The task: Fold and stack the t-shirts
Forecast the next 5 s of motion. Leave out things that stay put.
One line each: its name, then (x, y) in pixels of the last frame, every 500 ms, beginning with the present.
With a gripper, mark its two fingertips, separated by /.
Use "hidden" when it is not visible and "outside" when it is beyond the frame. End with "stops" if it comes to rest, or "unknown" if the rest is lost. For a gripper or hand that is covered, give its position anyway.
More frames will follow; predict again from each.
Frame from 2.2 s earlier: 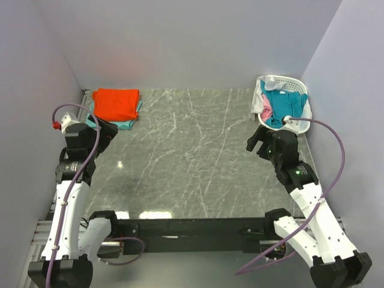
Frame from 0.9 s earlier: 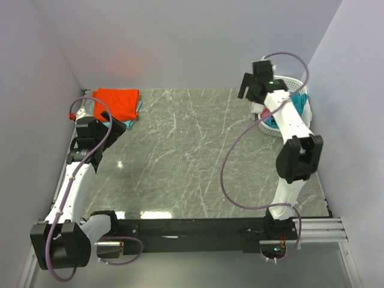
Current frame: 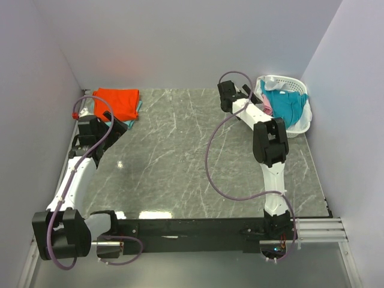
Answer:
white t-shirt: (280, 104) (280, 104) (280, 104) (279, 104) (279, 103) (284, 98) (289, 88) (284, 77) (266, 73) (203, 103) (193, 132)
pink t-shirt: (269, 107) (269, 107) (269, 107) (269, 107) (269, 107) (270, 110) (275, 109) (280, 114) (285, 122) (288, 122) (289, 122)
dark teal t-shirt: (284, 106) (284, 106) (284, 106) (284, 106) (284, 106) (287, 108) (292, 113) hidden hidden (316, 118) (316, 118)
robot's left gripper: (113, 139)/(127, 125) (111, 140)/(124, 126) (110, 141)/(123, 127) (111, 141)/(124, 127) (111, 141)/(125, 128) (112, 142)/(125, 128) (111, 140)/(124, 125) (112, 137)/(124, 123) (113, 135)/(125, 120) (113, 133)/(125, 119) (124, 144)/(137, 130)
robot's right gripper: (250, 113)/(261, 102) (248, 114)/(256, 100) (255, 114)/(259, 105) (257, 106)/(258, 105) (254, 102)/(254, 102) (270, 84)/(270, 84) (311, 63)/(311, 63) (319, 39)/(319, 39) (290, 4)/(290, 4) (221, 29)/(221, 29) (228, 118)/(228, 118)

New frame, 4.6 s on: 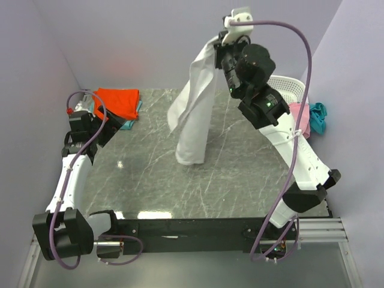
white t-shirt: (194, 107) (193, 136) (194, 141) (194, 141) (194, 140) (194, 126) (194, 112) (191, 111) (189, 101) (187, 91) (182, 136)
robot's left gripper: (113, 134)/(125, 120) (130, 146)/(143, 133) (149, 153)/(162, 143) (161, 145)/(167, 140) (167, 142)/(167, 142) (163, 118)/(163, 118) (135, 72)/(135, 72) (119, 46)/(119, 46) (134, 25)/(134, 25) (125, 54)/(125, 54) (117, 159)/(125, 149)
robot's right gripper: (220, 37)/(220, 37) (231, 126)/(231, 126) (227, 132)/(227, 132) (227, 134)/(227, 134) (228, 134)/(228, 134) (227, 121)/(227, 121) (244, 84)/(244, 84) (261, 70)/(261, 70) (240, 43)/(240, 43) (238, 70)/(238, 70) (192, 186)/(198, 180)

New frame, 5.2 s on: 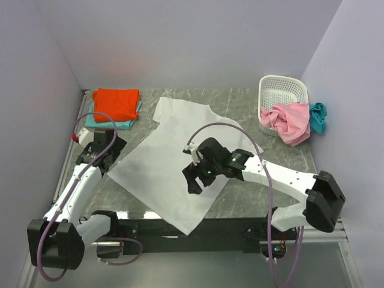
white t-shirt: (181, 159) (181, 161) (181, 160) (185, 157) (190, 159) (195, 162) (198, 160) (199, 150) (199, 143) stops
robot's left gripper: (108, 161)/(120, 144) (125, 155)/(138, 140) (130, 172)/(143, 157) (135, 156)/(148, 143) (149, 141)/(164, 130) (150, 136)/(165, 126) (149, 136)/(164, 127) (150, 129)/(165, 120) (154, 116)/(168, 107) (144, 119)/(159, 109) (126, 188)/(141, 172)
robot's right gripper: (188, 191)/(199, 180) (197, 153)/(213, 148) (200, 131)/(216, 130) (214, 142)/(229, 144) (223, 166)/(239, 174) (221, 148)/(238, 155) (223, 139)/(240, 144) (227, 127)/(242, 132) (229, 115)/(244, 121) (222, 111)/(240, 110) (227, 130)/(245, 132)

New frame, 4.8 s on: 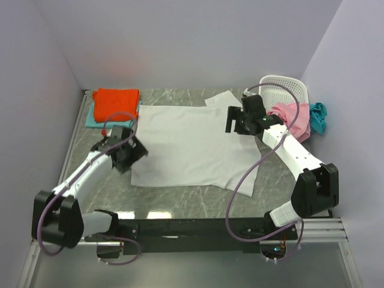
robot's left gripper: (130, 168)/(146, 154) (127, 190)/(135, 179) (134, 184)/(134, 184) stops
robot's right gripper: (226, 129)/(244, 131) (227, 130)/(245, 133) (229, 141)/(247, 145) (226, 174)/(242, 177) (223, 175)/(237, 181) (227, 182)/(227, 182) (222, 196)/(222, 196) (214, 199)/(229, 200) (230, 180)/(246, 184) (233, 189)/(244, 190) (239, 187)/(239, 187)

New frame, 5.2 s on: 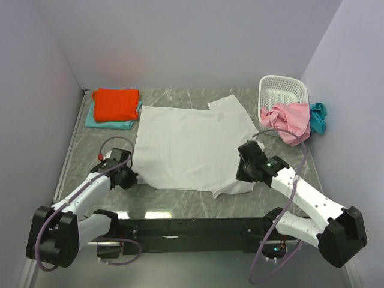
white t-shirt: (200, 147) (200, 142) (199, 138) (199, 136) (199, 136) (199, 135) (199, 134) (199, 134) (199, 135) (197, 143) (195, 160)
robot's left gripper: (136, 181)/(136, 181) (137, 165)/(137, 165) (134, 157)/(134, 157) (133, 152)/(133, 152) (135, 146)/(135, 146) (137, 141)/(137, 141) (128, 144)/(142, 131) (137, 140)/(153, 129) (142, 155)/(157, 144) (137, 167)/(152, 154) (130, 186)/(144, 171)
robot's right gripper: (238, 177)/(238, 177) (241, 156)/(241, 156) (244, 143)/(244, 143) (244, 132)/(244, 132) (245, 133)/(245, 133) (244, 129)/(244, 129) (235, 118)/(246, 117) (230, 135)/(246, 136) (223, 147)/(239, 149) (222, 166)/(238, 167) (219, 185)/(235, 188)

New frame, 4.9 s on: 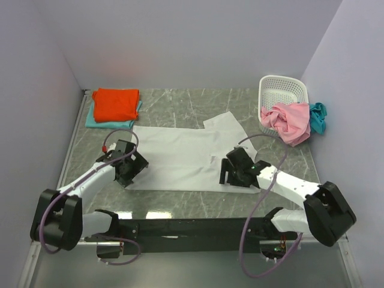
white t-shirt: (196, 157) (193, 169) stops
robot's left gripper: (132, 181)/(146, 167) (128, 195)/(141, 178) (125, 169)/(139, 153) (126, 143)/(135, 134) (128, 138)/(133, 133) (129, 141)/(132, 138) (132, 138)/(132, 138) (132, 139)/(132, 139) (130, 139)/(130, 139) stops
robot's right gripper: (220, 182)/(236, 184) (218, 196)/(234, 199) (218, 162)/(237, 167) (229, 149)/(248, 155) (228, 151)/(247, 156) (228, 151)/(247, 157) (227, 152)/(246, 157) (224, 124)/(240, 129) (222, 116)/(235, 119) (222, 120)/(232, 122) (226, 121)/(226, 121)

